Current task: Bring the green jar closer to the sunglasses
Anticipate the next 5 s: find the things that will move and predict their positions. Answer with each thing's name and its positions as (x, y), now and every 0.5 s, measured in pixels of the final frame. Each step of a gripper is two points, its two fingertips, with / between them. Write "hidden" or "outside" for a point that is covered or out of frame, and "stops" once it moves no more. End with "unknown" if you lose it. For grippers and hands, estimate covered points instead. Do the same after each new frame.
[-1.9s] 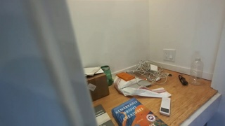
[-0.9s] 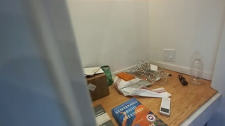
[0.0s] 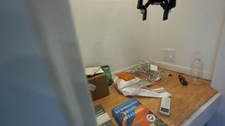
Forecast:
gripper: (165, 20)/(145, 21) (139, 33)/(123, 33) (129, 43)/(115, 44) (124, 51)/(111, 51) (123, 50)/(111, 50) (122, 57)/(110, 56) (118, 63)/(108, 62) (116, 67)/(106, 65) (115, 71)/(105, 69) (112, 70)/(108, 69) (111, 69)/(109, 69)

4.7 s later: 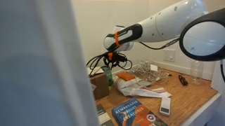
green glass jar: (107, 76) (107, 75) (107, 75) (106, 72) (110, 66) (116, 62) (122, 61) (125, 62) (128, 63) (132, 63) (137, 64)
gripper: (111, 70)/(108, 69) (111, 69)/(110, 69) (111, 70)/(110, 69) (111, 65)/(110, 65) (115, 59)/(113, 59) (121, 54)/(120, 53) (127, 53)/(126, 53) (129, 55)/(128, 55) (129, 55)/(128, 55) (133, 57)/(132, 57) (140, 56)/(139, 56)

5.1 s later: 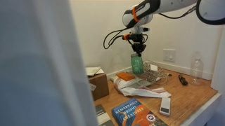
green glass jar: (137, 64) (137, 69) (138, 72) (143, 72) (151, 68) (163, 68) (173, 71) (176, 73) (177, 77) (174, 78) (173, 78)
gripper: (141, 56)/(139, 56) (140, 61)/(139, 61) (142, 65)/(141, 65) (147, 63)/(146, 63) (156, 59)/(154, 58) (170, 59)/(168, 58) (179, 63)/(178, 62) (182, 65)/(181, 64) (182, 70)/(181, 69) (179, 72)/(178, 71) (177, 72)/(176, 71)

